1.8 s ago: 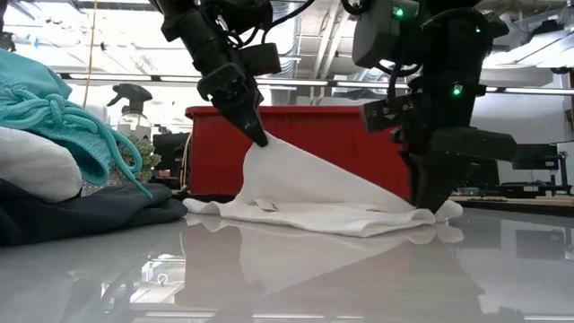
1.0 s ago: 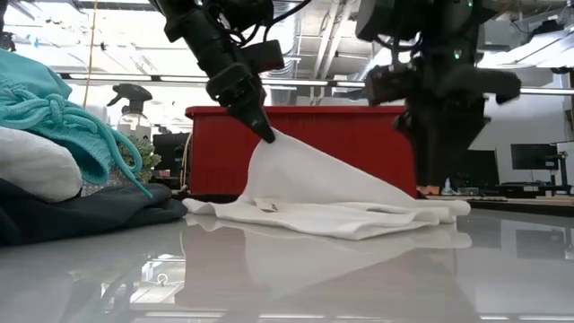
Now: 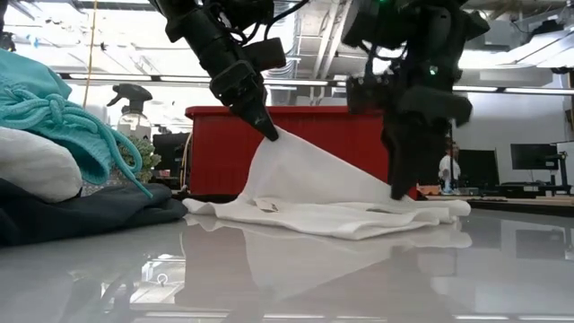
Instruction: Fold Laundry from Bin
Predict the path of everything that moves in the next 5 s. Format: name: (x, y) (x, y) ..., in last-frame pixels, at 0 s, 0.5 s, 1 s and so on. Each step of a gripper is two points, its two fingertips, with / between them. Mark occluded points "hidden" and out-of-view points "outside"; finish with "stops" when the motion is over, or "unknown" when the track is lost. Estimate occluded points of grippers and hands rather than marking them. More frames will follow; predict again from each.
white garment: (318, 194) (325, 192) (344, 186) (348, 170) (312, 175) (301, 177) (300, 179) (298, 184) (299, 188) (301, 191) (301, 193)
robot's left gripper: (277, 139)/(277, 139) (277, 139)/(277, 139) (282, 137)/(282, 137) (269, 144)/(269, 144) (259, 122)/(259, 122) (237, 131)/(237, 131) (225, 146)/(220, 145) (231, 149)/(217, 145) (215, 140)/(205, 132) (221, 127)/(206, 122) (220, 164)/(207, 163)
robot's right gripper: (399, 201)/(393, 198) (407, 205)/(407, 205) (395, 153)/(395, 153) (358, 98)/(357, 98) (326, 107)/(326, 107) (324, 111)/(323, 112) (330, 115)/(330, 116) (327, 118)/(326, 119) (330, 133)/(330, 134) (329, 134)/(329, 135) (335, 136)/(334, 138)

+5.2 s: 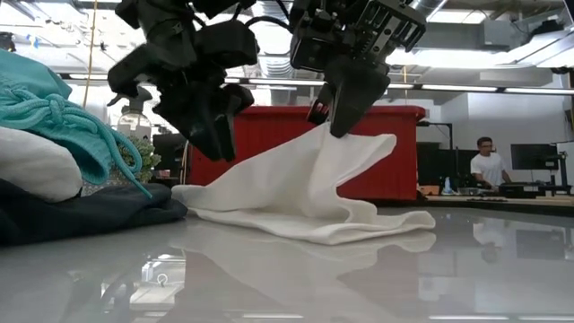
white garment: (301, 193) (301, 193) (300, 194) (311, 176) (341, 158) (413, 156) (417, 149) (410, 154) (409, 155) (409, 155) (391, 154)
robot's left gripper: (229, 162)/(217, 162) (215, 189)/(203, 192) (211, 203)/(203, 207) (227, 156)/(227, 156) (278, 87)/(278, 87) (265, 79)/(265, 79) (314, 94)/(313, 93) (351, 114)/(349, 113) (352, 147)/(350, 147) (352, 165)/(354, 167) (331, 136)/(331, 136)
robot's right gripper: (335, 136)/(334, 137) (336, 137)/(335, 138) (336, 137)/(335, 138) (376, 119)/(376, 119) (399, 85)/(399, 85) (413, 80)/(413, 80) (415, 71)/(414, 71) (419, 65)/(419, 65) (416, 66)/(416, 66) (418, 66)/(418, 66) (420, 80)/(420, 80)

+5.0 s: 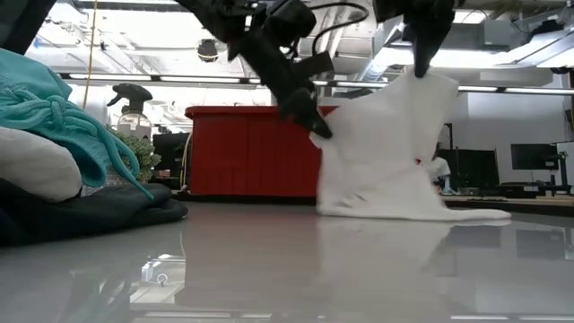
white garment: (391, 154) (350, 144) (343, 141) (360, 151) (352, 176) (309, 197) (285, 210) (295, 209) (305, 208) (314, 205) (335, 193)
robot's left gripper: (331, 136)/(331, 136) (302, 102)/(302, 102) (261, 119)/(261, 119) (211, 123)/(211, 122) (153, 186)/(153, 186) (174, 203)/(172, 202) (181, 202)/(179, 202) (200, 201)/(198, 200) (208, 201)/(206, 200) (220, 199)/(218, 199) (232, 198)/(230, 198)
robot's right gripper: (420, 80)/(420, 80) (413, 100)/(413, 100) (412, 86)/(412, 86) (512, 111)/(512, 112) (533, 127)/(516, 138) (399, 158)/(400, 168) (400, 197)/(409, 205) (414, 197)/(415, 197) (411, 209)/(433, 215) (422, 216)/(423, 216) (438, 158)/(439, 158)

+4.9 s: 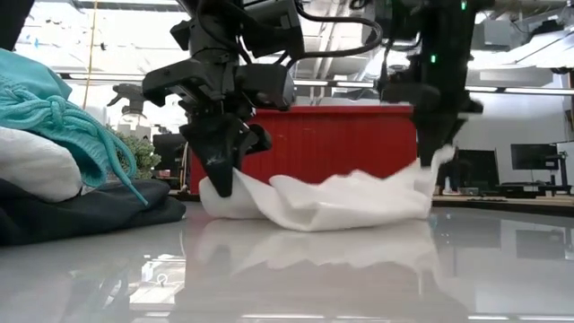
white garment: (330, 197) (343, 196) (343, 204) (340, 207) (340, 201) (345, 178) (341, 196) (339, 207) (339, 208) (334, 209) (327, 209)
robot's left gripper: (228, 199)/(226, 198) (233, 198)/(232, 197) (216, 200)/(214, 200) (238, 197)/(237, 196) (237, 189)/(236, 188) (268, 105)/(267, 101) (226, 183)/(216, 172) (333, 157)/(335, 154) (307, 207)/(308, 208) (288, 216)/(290, 218) (294, 214)/(295, 216)
robot's right gripper: (430, 169)/(431, 169) (448, 160)/(456, 159) (495, 151)/(506, 140) (458, 197)/(469, 193) (477, 226)/(485, 223) (480, 227)/(487, 224) (481, 228)/(489, 224) (485, 230)/(493, 227) (485, 230)/(492, 227) (489, 231)/(496, 228) (449, 147)/(448, 148)

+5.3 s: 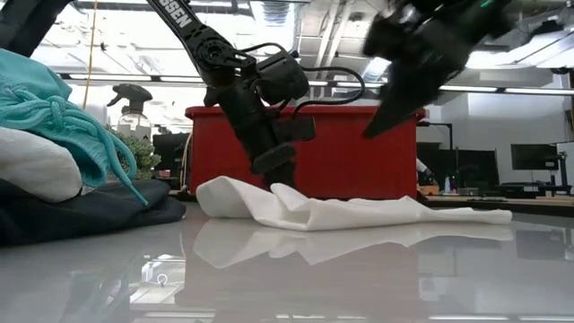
white garment: (327, 209) (327, 209) (327, 210) (326, 210) (326, 210) (326, 210) (334, 209) (348, 201) (356, 208) (363, 214) (368, 218)
robot's left gripper: (294, 214)/(295, 216) (293, 214)/(294, 216) (291, 216)/(292, 218) (292, 215)/(292, 217) (300, 211)/(301, 213) (300, 211)/(301, 213) (300, 211)/(301, 213) (300, 211)/(301, 213) (300, 211)/(301, 213) (308, 184)/(308, 186) (288, 102)/(279, 89)
robot's right gripper: (366, 134)/(362, 139) (322, 193)/(309, 196) (319, 198)/(307, 199) (326, 199)/(326, 199) (351, 196)/(339, 199) (354, 205)/(339, 206) (362, 211)/(362, 211) (392, 171)/(390, 171) (535, 155)/(519, 160) (570, 174)/(551, 179) (527, 118)/(523, 120)

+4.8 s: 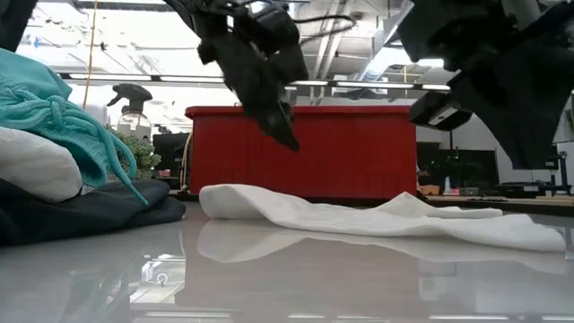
robot's left gripper: (298, 151)/(294, 144) outside outside outside (180, 45)/(144, 43) (202, 82)/(167, 98) (233, 170)/(197, 187) (235, 181)/(200, 198) (221, 188)/(216, 190) stops
robot's right gripper: (546, 164)/(534, 168) (570, 86)/(569, 87) outside outside (486, 40)/(445, 90) (499, 166)/(457, 197) (483, 160)/(452, 197) (492, 161)/(459, 197) (495, 153)/(465, 195) (554, 167)/(519, 189) (524, 187)/(497, 199)

